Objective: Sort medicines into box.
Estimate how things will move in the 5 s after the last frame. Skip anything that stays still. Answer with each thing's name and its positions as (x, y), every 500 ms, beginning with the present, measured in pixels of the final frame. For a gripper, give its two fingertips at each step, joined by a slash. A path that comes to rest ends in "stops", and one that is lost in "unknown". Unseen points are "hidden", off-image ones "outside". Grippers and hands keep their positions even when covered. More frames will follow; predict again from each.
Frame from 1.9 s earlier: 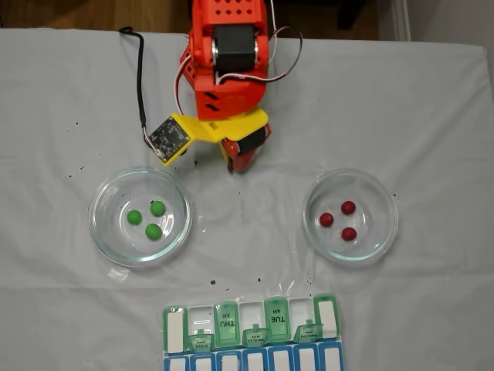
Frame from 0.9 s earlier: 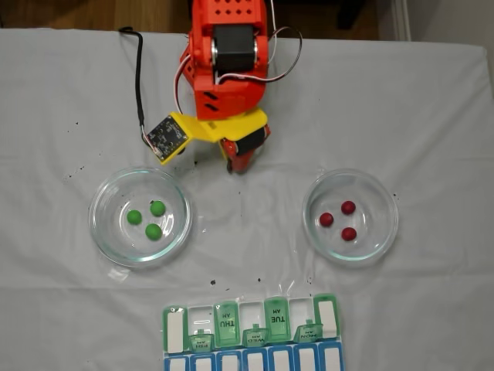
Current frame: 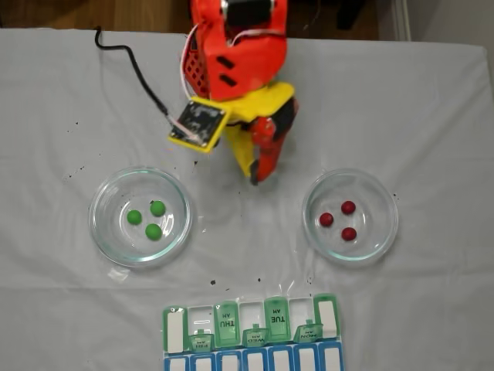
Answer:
gripper: (248, 182)/(248, 182) (315, 182)/(315, 182) (332, 170)/(332, 170) (344, 169)/(344, 169) (334, 196)/(342, 197) (340, 192)/(356, 193) (345, 195)/(365, 199) (345, 200)/(366, 204) (342, 197)/(361, 202) (343, 202)/(362, 208) (342, 206)/(361, 213)

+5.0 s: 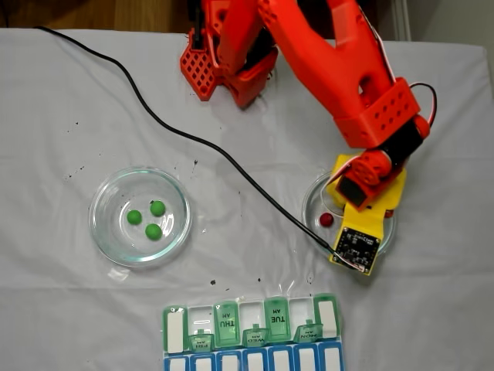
gripper: (342, 206)/(361, 213) (339, 207)/(358, 213) (336, 202)/(356, 208) (334, 196)/(351, 202) (335, 194)/(344, 197) (337, 195)/(345, 198) (338, 205)/(347, 208) (315, 255)/(326, 262) (279, 271)/(284, 280) (280, 288)/(285, 298) (290, 311)/(295, 321)

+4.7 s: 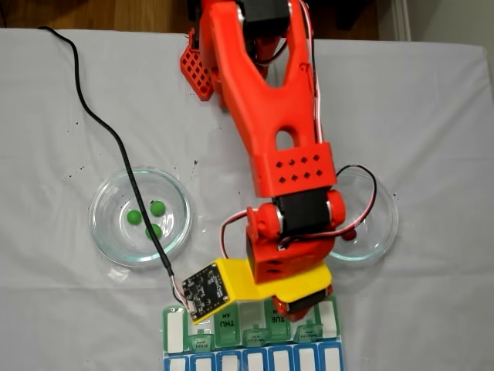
gripper: (282, 296)/(287, 306) (296, 309)/(301, 318) (302, 299)/(307, 308) (300, 309)/(306, 318) (296, 308)/(302, 318) (298, 290)/(312, 310) (320, 244)/(321, 244) (339, 230)/(339, 230) (346, 201)/(366, 206) (344, 215)/(362, 219) (344, 224)/(367, 228)

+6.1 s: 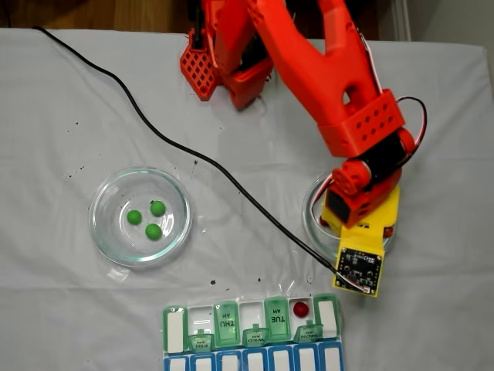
red pill: hidden hidden hidden hidden hidden (247, 298) hidden (255, 318) (255, 324) (253, 318) (253, 309)
gripper: (348, 234)/(365, 237) (346, 231)/(362, 233) (347, 233)/(360, 235) (346, 229)/(354, 230) (357, 229)/(367, 231) (266, 284)/(273, 292) (242, 291)/(247, 299) (253, 305)/(258, 313) (260, 318)/(265, 326) (255, 321)/(266, 336) (283, 283)/(285, 284)

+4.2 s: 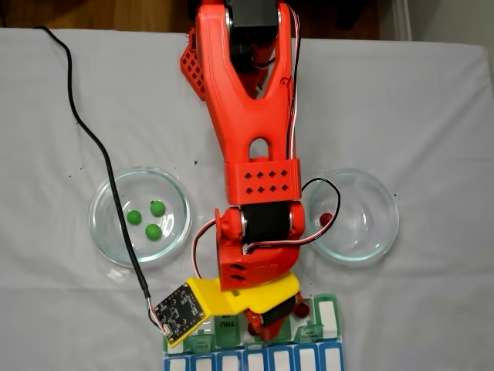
red pill: (255, 328) (252, 311) stops
gripper: (256, 323)/(263, 333) (260, 312)/(272, 327) (313, 253)/(314, 253) (335, 220)/(335, 220) (337, 217)/(347, 220) (331, 216)/(353, 224) (330, 217)/(354, 225) (323, 219)/(345, 227) (321, 219)/(341, 227) (318, 216)/(332, 222) (320, 218)/(328, 221)

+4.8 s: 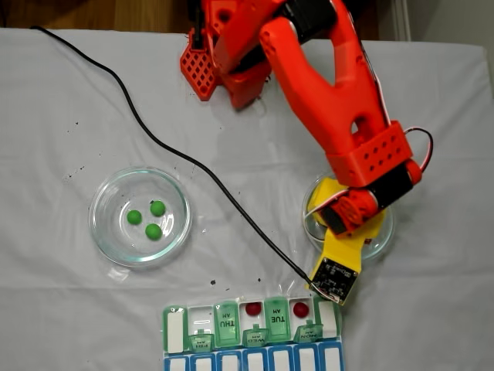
gripper: (320, 218)/(328, 222) (335, 239)/(344, 243) (240, 267)/(245, 275) (195, 286)/(198, 296) (193, 311)/(195, 321) (195, 323)/(199, 339) (199, 314)/(207, 341) (189, 252)/(190, 252) (142, 206)/(144, 207) (146, 202)/(166, 209) (146, 197)/(169, 206)

